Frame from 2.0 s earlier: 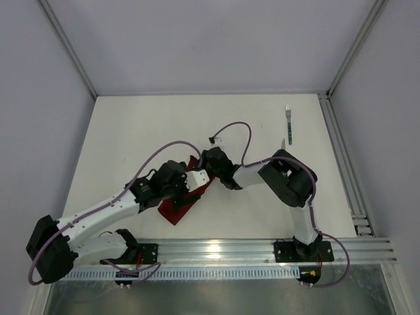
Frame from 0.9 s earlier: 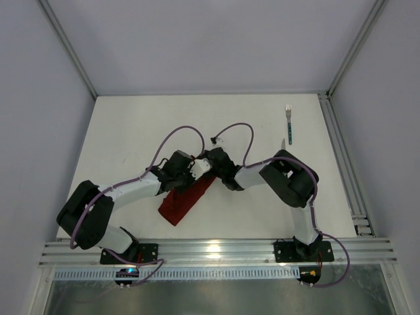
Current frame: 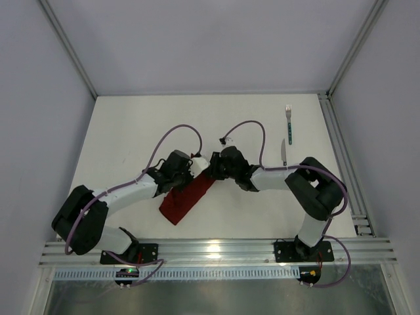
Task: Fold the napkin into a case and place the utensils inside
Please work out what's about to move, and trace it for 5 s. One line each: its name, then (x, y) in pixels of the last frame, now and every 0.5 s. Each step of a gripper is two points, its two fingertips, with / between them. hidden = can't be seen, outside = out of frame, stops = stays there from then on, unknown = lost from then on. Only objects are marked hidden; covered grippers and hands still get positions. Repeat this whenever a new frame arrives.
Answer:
dark red cloth napkin: (187, 190) (187, 190) (190, 195) (190, 196) (191, 197) (191, 198) (191, 200) (192, 203) (194, 205) (195, 208) (195, 196)
robot's left gripper: (185, 181)/(185, 181) (186, 180)/(186, 180) (192, 192)/(192, 192) (192, 196)/(192, 197) (192, 196)/(193, 198) (192, 196)/(193, 198) (190, 190)/(193, 205) (177, 202)/(178, 209) (179, 218)/(179, 218) (179, 223)/(179, 225) (176, 204)/(176, 205)
robot's right gripper: (203, 172)/(206, 172) (200, 181)/(200, 181) (201, 179)/(201, 179) (204, 177)/(207, 178) (208, 163)/(216, 163) (203, 168)/(211, 167) (209, 177)/(209, 177) (211, 177)/(211, 177) (212, 180)/(212, 180) (214, 183)/(221, 183) (214, 178)/(222, 176)

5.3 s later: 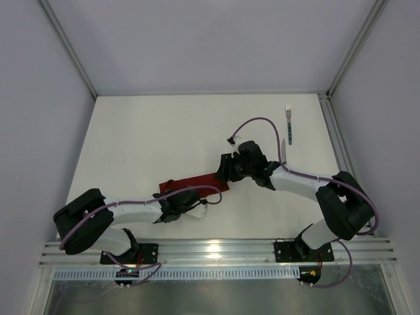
dark red cloth napkin: (194, 188) (194, 188) (191, 191) (190, 193) (188, 189) (186, 183) stops
robot's left gripper: (171, 192)/(171, 193) (171, 194)/(171, 195) (171, 191)/(170, 201) (162, 184)/(168, 203) (160, 196)/(163, 205) (143, 170)/(152, 181) (148, 184)/(159, 192) (154, 189)/(159, 192) (152, 176)/(157, 179) (149, 162)/(160, 169) (160, 180)/(162, 181)
robot's right gripper: (215, 177)/(223, 175) (202, 171)/(203, 171) (194, 187)/(194, 187) (195, 186)/(195, 186) (195, 184)/(195, 184) (192, 176)/(192, 176) (192, 176)/(192, 176) (193, 176)/(193, 176) (188, 177)/(189, 177) stops

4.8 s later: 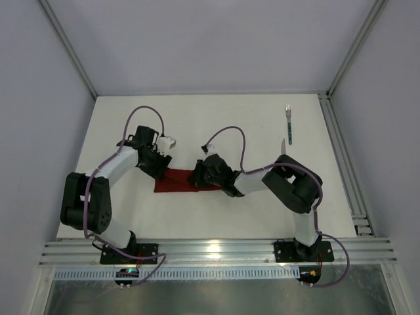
dark red cloth napkin: (187, 180) (186, 181) (184, 181) (184, 181) (184, 181) (182, 183) (182, 184) stops
robot's left gripper: (154, 173)/(162, 178) (159, 180)/(159, 180) (157, 178)/(157, 178) (157, 178)/(157, 178) (157, 178)/(159, 180) (148, 170)/(151, 172) (154, 190)/(158, 200) (157, 189)/(158, 195) (156, 187)/(157, 192) (153, 187)/(154, 190) (149, 191)/(150, 195)
robot's right gripper: (188, 180)/(189, 180) (186, 177)/(188, 176) (188, 182)/(192, 168) (193, 185)/(193, 169) (195, 177)/(195, 176) (194, 180)/(194, 180) (193, 182)/(193, 182) (191, 184)/(191, 184) (189, 188)/(190, 188) (189, 192)/(189, 192) (191, 187)/(191, 186)

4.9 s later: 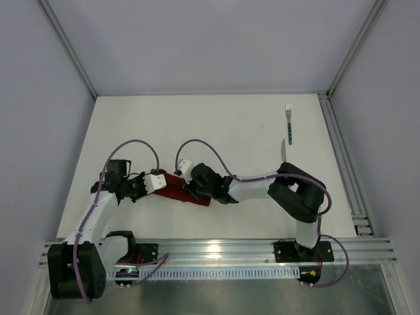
robot's left gripper: (149, 188)/(150, 192) (151, 188)/(152, 193) (153, 188)/(153, 188) (154, 186)/(154, 186) (154, 185)/(154, 185) (154, 185)/(154, 185) (147, 171)/(150, 178) (153, 164)/(157, 167) (153, 173)/(154, 174) (152, 178)/(153, 179) (152, 178)/(152, 179)
robot's right gripper: (190, 189)/(190, 189) (191, 184)/(191, 184) (192, 182)/(192, 182) (190, 185)/(190, 185) (188, 186)/(188, 186) (187, 194)/(187, 194) (185, 193)/(185, 193) (183, 192)/(184, 192) (183, 192)/(183, 192) (181, 195)/(185, 190) (186, 187)/(192, 181)

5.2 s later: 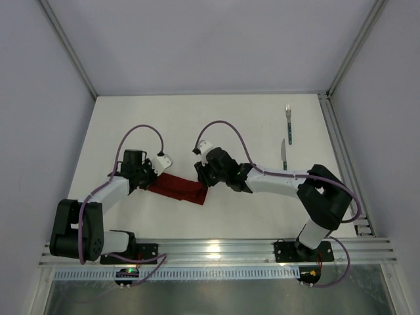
dark red cloth napkin: (176, 187) (170, 191) (169, 190) (169, 189) (167, 189) stops
robot's left gripper: (152, 178)/(152, 179) (150, 179)/(151, 180) (153, 164)/(161, 178) (177, 192)/(178, 208) (178, 195)/(178, 202) (178, 198)/(178, 198) (178, 196)/(178, 197) (178, 194)/(179, 198) (178, 193)/(179, 197) (178, 192)/(178, 195) (176, 195)/(176, 195)
robot's right gripper: (198, 180)/(204, 176) (194, 198)/(196, 195) (193, 194)/(195, 192) stops

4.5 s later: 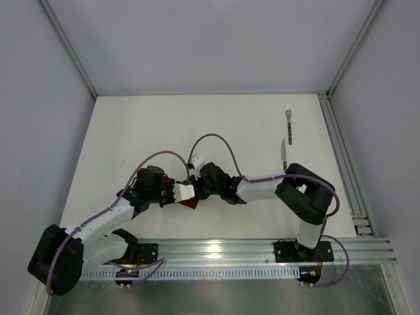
robot's left gripper: (178, 192)/(178, 196) (176, 195)/(176, 195) (176, 192)/(176, 192) (177, 189)/(177, 189) stops
robot's right gripper: (192, 192)/(194, 190) (192, 191)/(194, 189) (189, 187)/(189, 186) (185, 195)/(185, 195) (186, 196)/(186, 196) (186, 187)/(187, 187) (184, 189)/(184, 189) stops

